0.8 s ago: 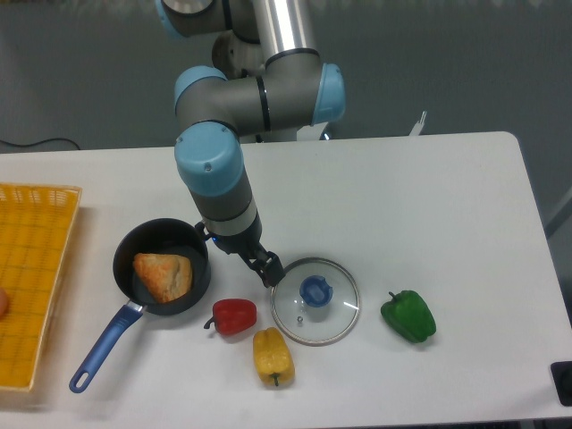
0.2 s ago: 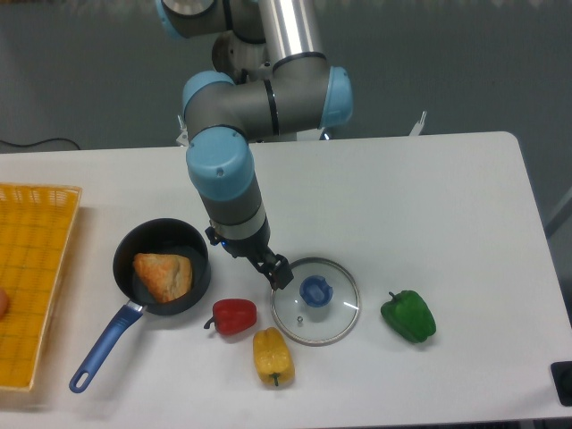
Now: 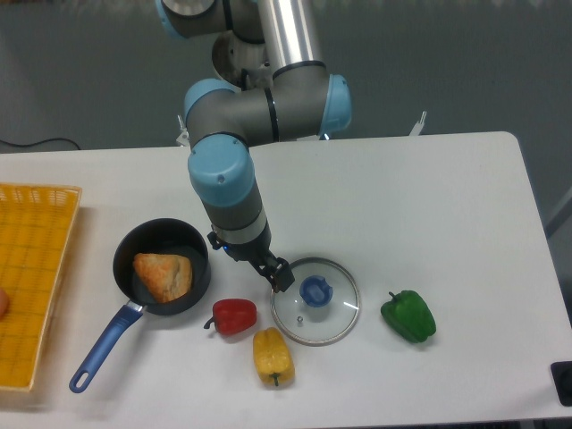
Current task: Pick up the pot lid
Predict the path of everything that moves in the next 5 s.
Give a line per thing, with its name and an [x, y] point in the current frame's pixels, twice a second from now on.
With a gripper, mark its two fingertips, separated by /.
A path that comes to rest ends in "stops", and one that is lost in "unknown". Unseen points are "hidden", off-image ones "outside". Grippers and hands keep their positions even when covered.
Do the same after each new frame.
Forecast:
gripper: [277, 288]/[240, 259] [310, 293]/[271, 268] [345, 299]/[308, 270] [343, 308]/[309, 277] [333, 311]/[298, 280] [334, 308]/[299, 278] [333, 307]/[298, 277] [329, 305]/[302, 281] [327, 303]/[305, 284] [329, 301]/[307, 282] [324, 291]/[303, 273]

